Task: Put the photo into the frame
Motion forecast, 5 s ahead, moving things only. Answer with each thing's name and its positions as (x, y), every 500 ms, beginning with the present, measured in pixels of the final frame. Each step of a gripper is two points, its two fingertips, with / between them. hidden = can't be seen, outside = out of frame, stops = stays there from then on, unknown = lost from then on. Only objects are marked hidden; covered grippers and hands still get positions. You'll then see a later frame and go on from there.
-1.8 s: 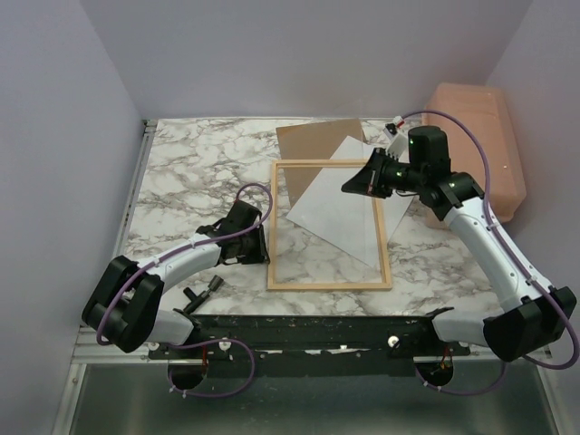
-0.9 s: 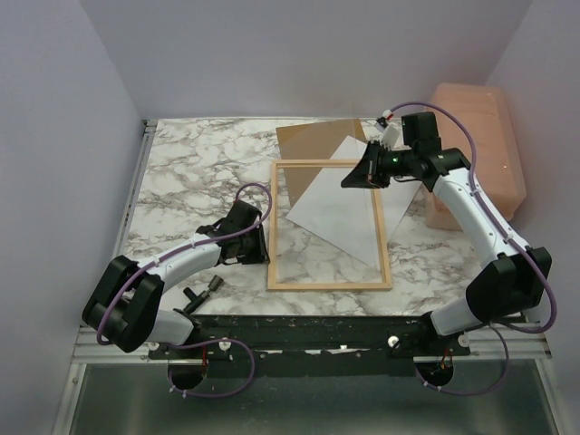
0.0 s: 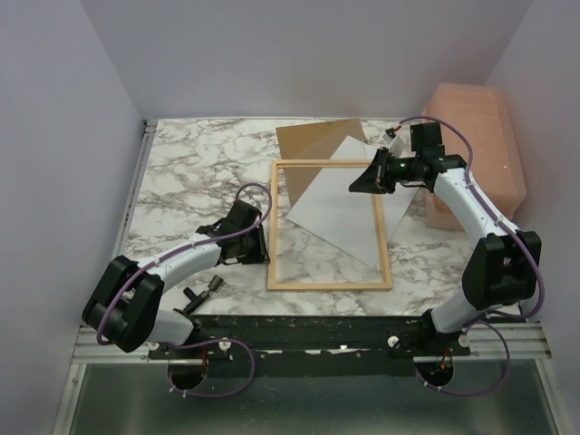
robot's right gripper: (350, 189)/(350, 189) (349, 182)/(349, 182) (347, 193)/(347, 193) (348, 197)/(348, 197) (346, 190)/(346, 190) (345, 187)/(345, 187) (346, 186)/(346, 186) (349, 194)/(349, 194) (352, 197)/(352, 197) (357, 200)/(357, 200) (359, 211)/(359, 211)

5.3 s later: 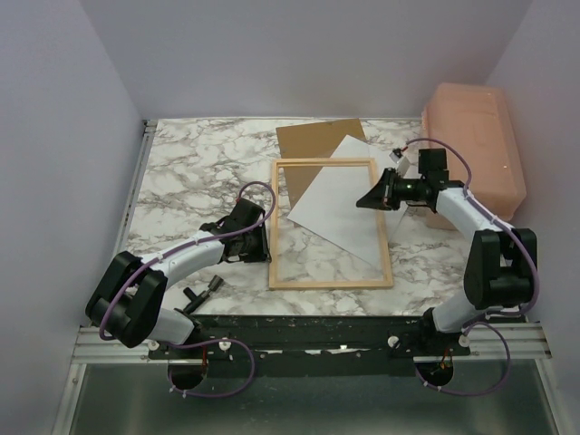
robot's right gripper: (358, 204)/(358, 204) (356, 193)/(356, 193) (354, 196)/(354, 196) (354, 199)/(354, 199) (353, 200)/(353, 200) (352, 198)/(352, 198) (353, 202)/(353, 202) (353, 196)/(353, 196) (349, 193)/(349, 193) (350, 190)/(350, 190) (350, 187)/(350, 187)

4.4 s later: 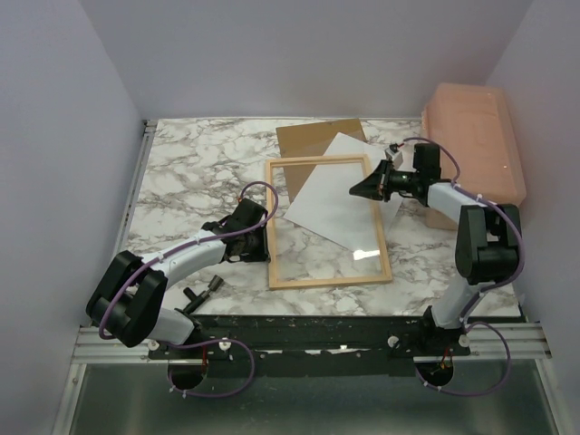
robot's right gripper: (350, 192)/(350, 192) (350, 187)/(350, 187) (350, 177)/(350, 177) (349, 187)/(349, 187) (349, 189)/(349, 189) (349, 189)/(349, 189) (349, 189)/(349, 189) (350, 187)/(350, 187) (350, 187)/(350, 187) (350, 187)/(350, 187) (350, 195)/(350, 195)

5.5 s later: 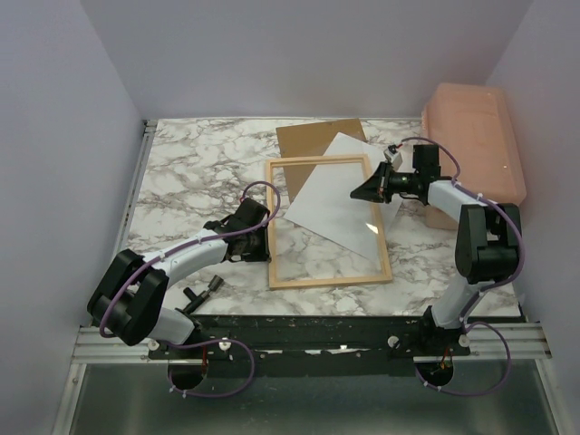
robot's right gripper: (351, 196)/(351, 196) (350, 198)/(350, 198) (353, 203)/(353, 204) (352, 206)/(352, 206) (343, 206)/(351, 211) (340, 206)/(354, 213) (341, 208)/(361, 214) (342, 208)/(365, 215) (344, 209)/(368, 215) (348, 206)/(374, 210) (355, 203)/(382, 207)

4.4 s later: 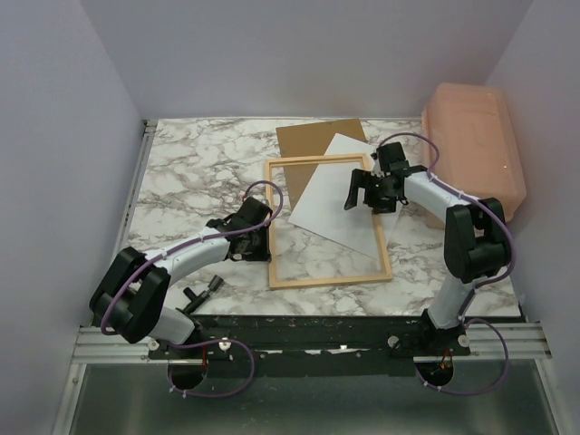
wooden picture frame: (324, 220) (323, 220) (322, 220) (316, 220) (302, 219) (279, 213) stops
clear glass pane: (324, 220) (323, 220) (322, 220) (316, 220) (302, 219) (279, 213) stops
robot's left gripper: (266, 259)/(270, 259) (266, 259)/(270, 259) (254, 250)/(277, 251) (260, 238)/(282, 242) (261, 240)/(282, 243) (262, 241)/(282, 244) (263, 246)/(284, 248) (280, 249)/(302, 253) (296, 252)/(319, 256) (293, 246)/(317, 250) (292, 235)/(316, 236)
robot's right gripper: (347, 207)/(373, 212) (354, 203)/(381, 208) (355, 213)/(380, 217) (347, 218)/(370, 224) (342, 220)/(357, 225) (325, 217)/(336, 220) (323, 212)/(346, 217) (361, 217)/(387, 227) (369, 222)/(393, 236) (364, 213)/(382, 229) (358, 212)/(372, 229)

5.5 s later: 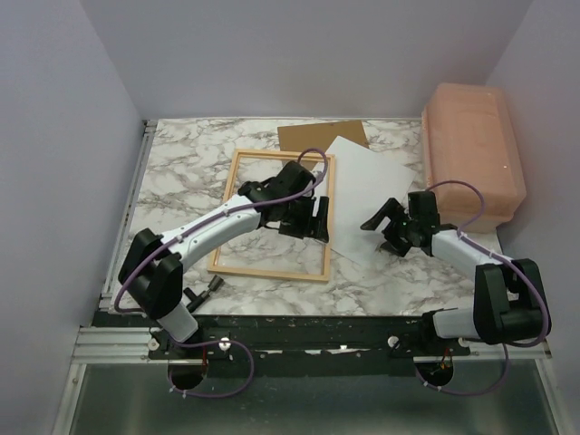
wooden picture frame: (277, 213) (277, 213) (278, 212) (281, 208) (270, 199) (247, 195) (232, 196) (217, 197) stops
clear glass pane: (277, 213) (277, 213) (278, 212) (281, 208) (270, 199) (247, 195) (232, 196) (217, 197) stops
robot's left gripper: (304, 237)/(327, 239) (318, 240)/(334, 243) (323, 244)/(335, 247) (328, 245)/(329, 246) (311, 236)/(313, 236) (292, 226)/(294, 226) (274, 225)/(276, 225) (267, 224)/(268, 224) (266, 228)/(291, 227) (290, 186)/(316, 187) (288, 197)/(312, 198)

